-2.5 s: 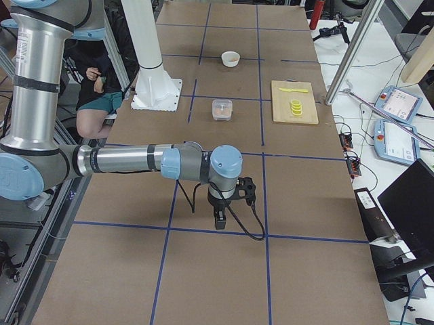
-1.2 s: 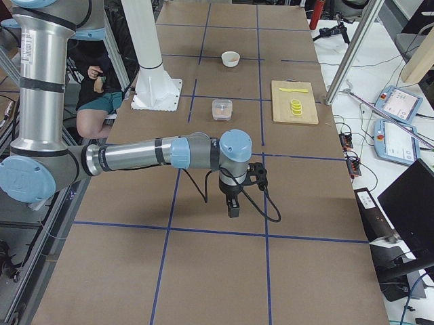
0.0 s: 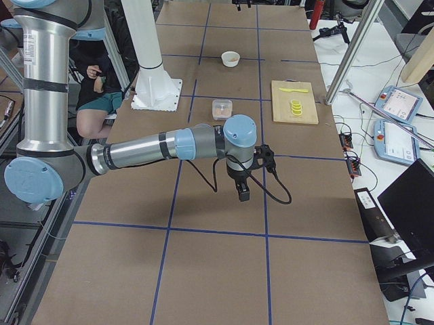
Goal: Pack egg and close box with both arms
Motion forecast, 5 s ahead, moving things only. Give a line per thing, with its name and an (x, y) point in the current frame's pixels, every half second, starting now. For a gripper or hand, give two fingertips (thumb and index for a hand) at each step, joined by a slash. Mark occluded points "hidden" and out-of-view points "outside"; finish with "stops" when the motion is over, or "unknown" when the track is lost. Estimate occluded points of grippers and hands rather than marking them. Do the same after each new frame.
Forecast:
robot's left gripper: (249, 10)/(239, 13) (242, 26)/(236, 28) (236, 41)/(231, 44) (235, 49)/(232, 53) (235, 56)/(232, 60) (233, 57)/(230, 61) (233, 59)/(229, 63) stops

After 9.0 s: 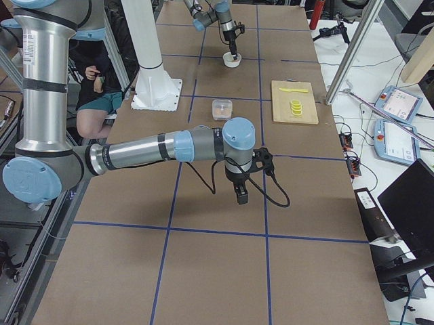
robot's left gripper: (236, 58)/(235, 61) (236, 59)/(236, 62) (236, 59)/(236, 62) (236, 59)/(237, 62) (237, 59)/(237, 62) (236, 60)/(237, 63) (237, 60)/(237, 63) (237, 58)/(237, 60) (237, 55)/(237, 57) (240, 52)/(240, 54) (245, 57)/(244, 58)

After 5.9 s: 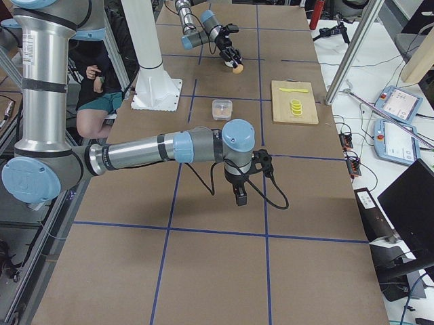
brown egg: (237, 68) (233, 77) (228, 86) (224, 94) (221, 98) (220, 101) (220, 103) stops
robot's left gripper: (241, 68)/(236, 69) (239, 75)/(233, 77) (233, 86)/(227, 88) (227, 93)/(220, 95) (224, 97)/(217, 99) (223, 100)/(216, 102) (222, 101)/(216, 103) (222, 101)/(215, 103) (222, 100)/(213, 103) (223, 99)/(213, 102) (227, 94)/(215, 95)
robot's right gripper: (233, 180)/(239, 202) (233, 181)/(239, 203) (233, 183)/(239, 205) (232, 185)/(237, 208) (231, 186)/(236, 209) stops

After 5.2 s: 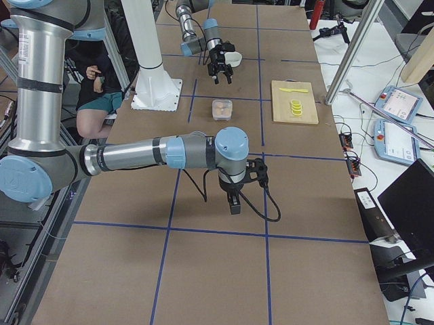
hand on the left: (97, 68)/(102, 72) (97, 68)/(101, 72) (97, 68)/(101, 72) (97, 68)/(101, 72) (97, 68)/(101, 72) (97, 67)/(101, 72) (96, 67)/(100, 72) outside outside (95, 68)/(99, 74) (93, 75)/(97, 81)
robot's left gripper: (229, 86)/(217, 86) (245, 62)/(237, 67) (267, 26)/(259, 34) (267, 3)/(262, 12) outside/(249, 1) outside outside stops
robot's right gripper: (229, 187)/(234, 210) (230, 186)/(235, 209) (230, 185)/(235, 208) (230, 185)/(235, 208) (231, 184)/(237, 206) (237, 174)/(241, 196) (239, 151)/(241, 170) (236, 122)/(235, 138) (226, 99)/(224, 113) (227, 86)/(225, 101) (233, 101)/(231, 114)

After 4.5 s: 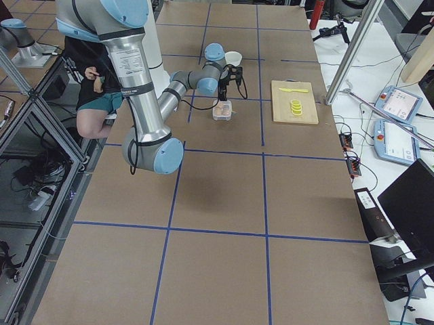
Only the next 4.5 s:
hand on the left: (95, 68)/(99, 74) (93, 76)/(97, 82) (92, 83)/(95, 90) (98, 91)/(102, 99) (104, 99)/(110, 108) (106, 102)/(113, 112) (105, 103)/(113, 113) (100, 106)/(108, 116) (95, 108)/(102, 119) (93, 110)/(100, 121)
hand on the right: (98, 77)/(102, 80) outside outside outside (111, 102)/(116, 112) (110, 100)/(115, 111) (108, 99)/(114, 110) (105, 105)/(110, 114) (101, 111)/(105, 118) (100, 114)/(103, 120)
robot's right gripper: (227, 87)/(225, 102) (234, 103)/(232, 116) (239, 131)/(241, 144) (237, 171)/(244, 189) (232, 203)/(239, 224) (226, 202)/(230, 226) stops

